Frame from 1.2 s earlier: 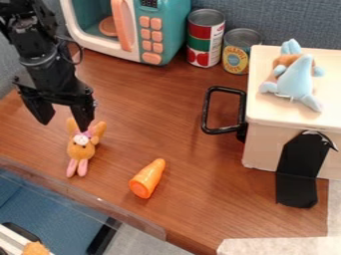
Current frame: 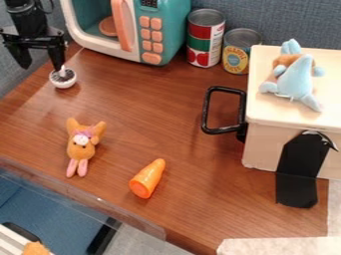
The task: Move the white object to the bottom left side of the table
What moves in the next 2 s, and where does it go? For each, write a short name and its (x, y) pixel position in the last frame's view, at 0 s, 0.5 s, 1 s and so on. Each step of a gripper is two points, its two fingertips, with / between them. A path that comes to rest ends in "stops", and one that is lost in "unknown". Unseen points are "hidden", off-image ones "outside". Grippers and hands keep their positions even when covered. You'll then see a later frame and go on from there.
small white mushroom toy: (63, 77) (63, 77) (65, 78) (56, 76) (45, 73)
black robot gripper: (26, 68)/(58, 71) (43, 69)/(71, 71) (59, 74)/(76, 75) (50, 75)/(61, 75) (38, 72)/(50, 72)

